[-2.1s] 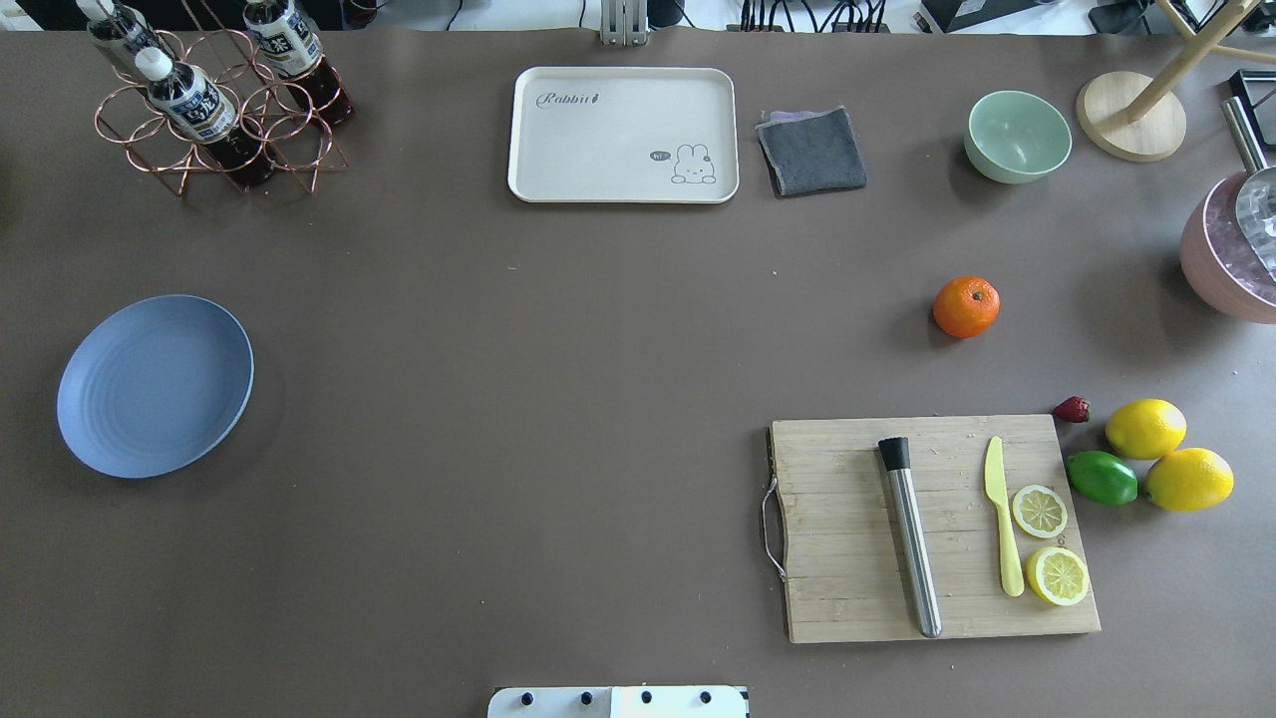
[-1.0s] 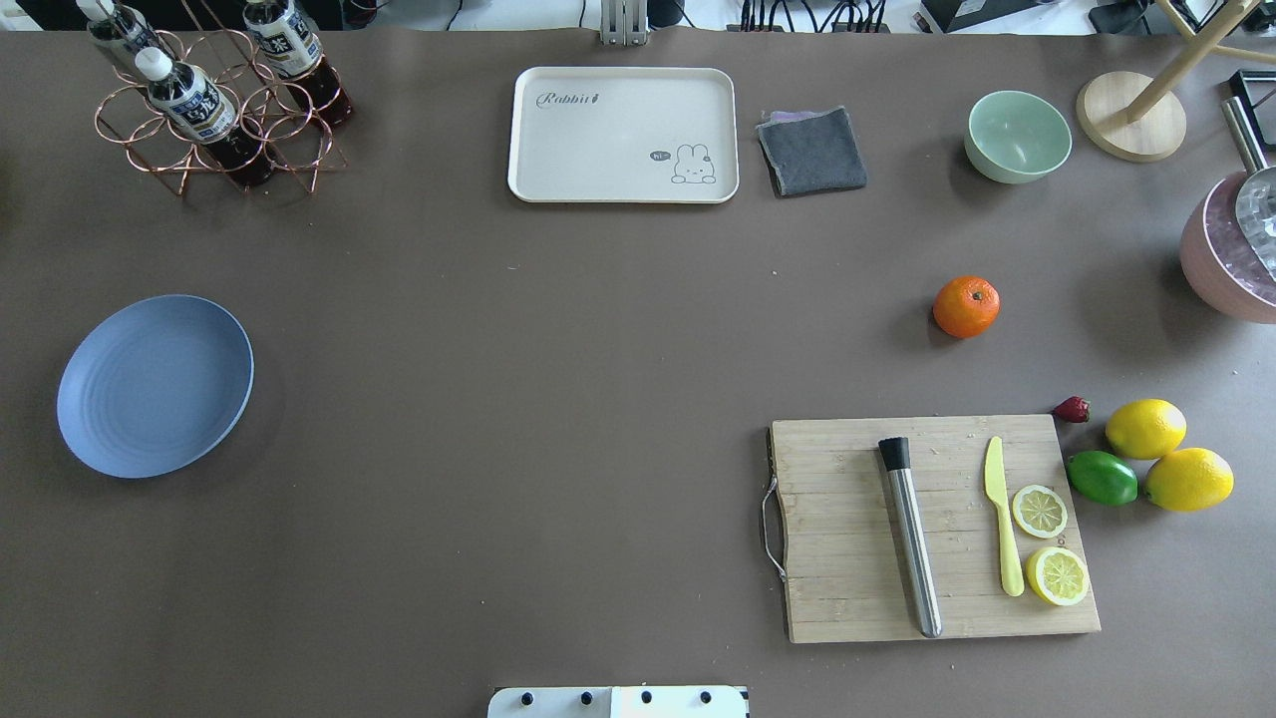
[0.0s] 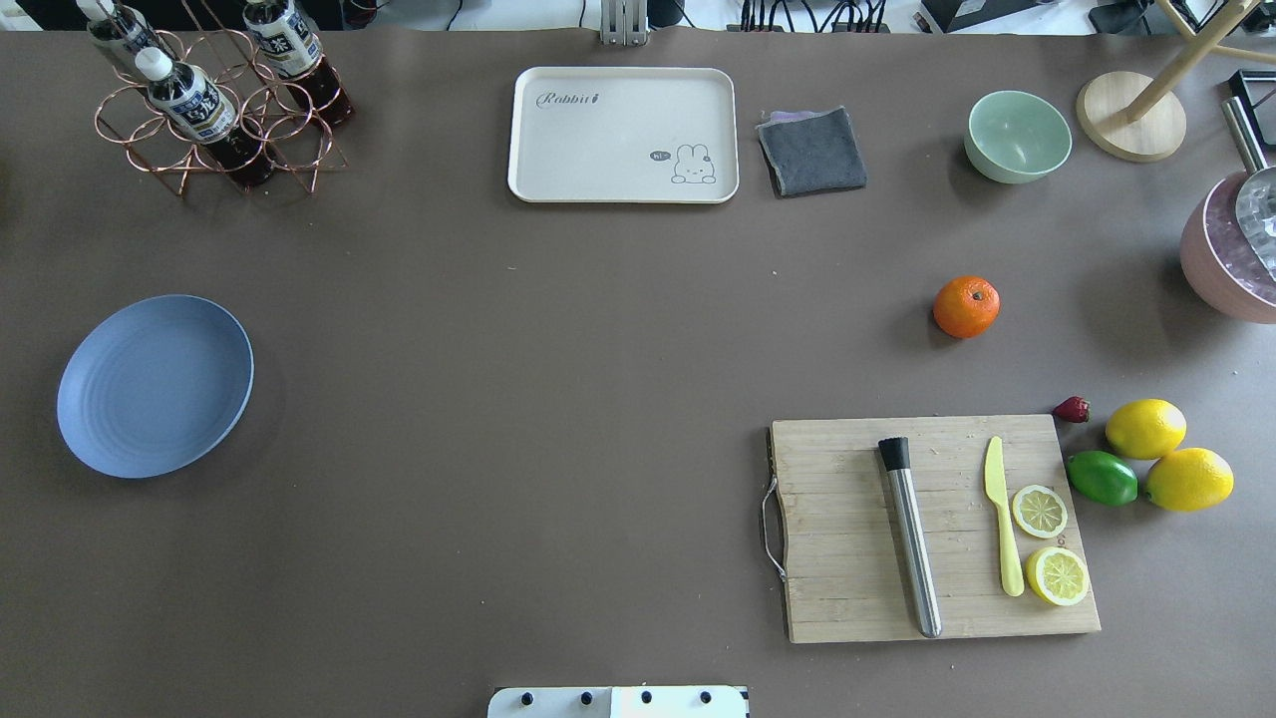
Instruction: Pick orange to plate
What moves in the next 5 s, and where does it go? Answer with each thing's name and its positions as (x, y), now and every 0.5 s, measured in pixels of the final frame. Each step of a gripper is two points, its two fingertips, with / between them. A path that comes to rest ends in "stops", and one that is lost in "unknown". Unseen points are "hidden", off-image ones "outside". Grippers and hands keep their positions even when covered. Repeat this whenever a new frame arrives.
robot's left gripper: outside outside outside outside outside outside outside (3, 356)/(60, 357) (40, 369)/(88, 372) (61, 381)/(91, 384) (92, 379)/(94, 379)

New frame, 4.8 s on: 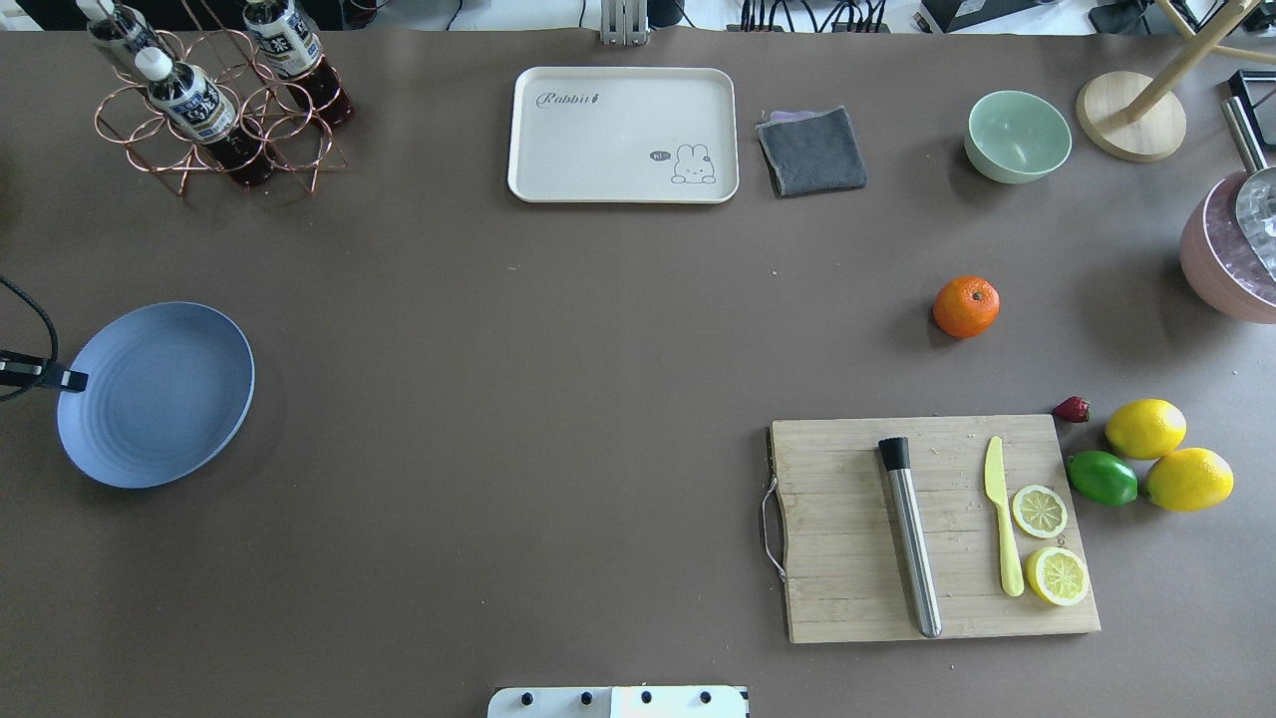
blue plate: (156, 395) (222, 362) (377, 268) (555, 310) (593, 333) (612, 353) (620, 361) stops
robot's left gripper: (77, 381)/(88, 382) (128, 360)/(131, 359) (290, 292)/(293, 291) (466, 326)/(469, 325) (523, 369)/(526, 368) (523, 370)/(546, 364) (374, 297)/(438, 280) (131, 253)/(205, 252) outside outside outside
robot's right gripper: outside outside outside outside outside outside (1270, 260)/outside (1076, 251)/(1153, 243) (967, 244)/(1040, 237) (944, 252)/(1014, 244) (931, 277)/(998, 269)

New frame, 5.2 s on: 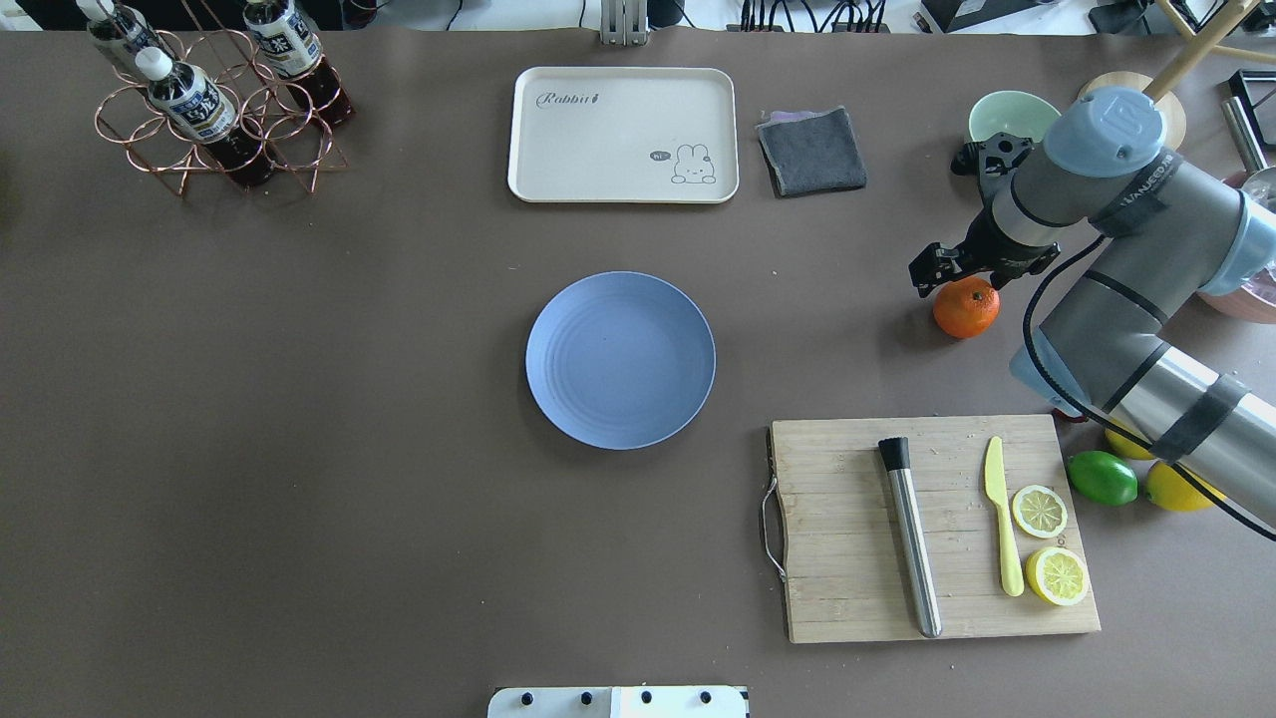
orange: (965, 307) (965, 307) (927, 309) (776, 311) (659, 338) (628, 366) stops
robot's right gripper: (923, 290)/(990, 282) (926, 309)/(990, 302) (891, 308)/(944, 305) (747, 302)/(803, 309) (624, 328)/(680, 339) (603, 358)/(658, 368) (595, 363)/(651, 372) (604, 321)/(676, 330) (763, 215)/(836, 213) (1020, 181)/(1089, 160) outside

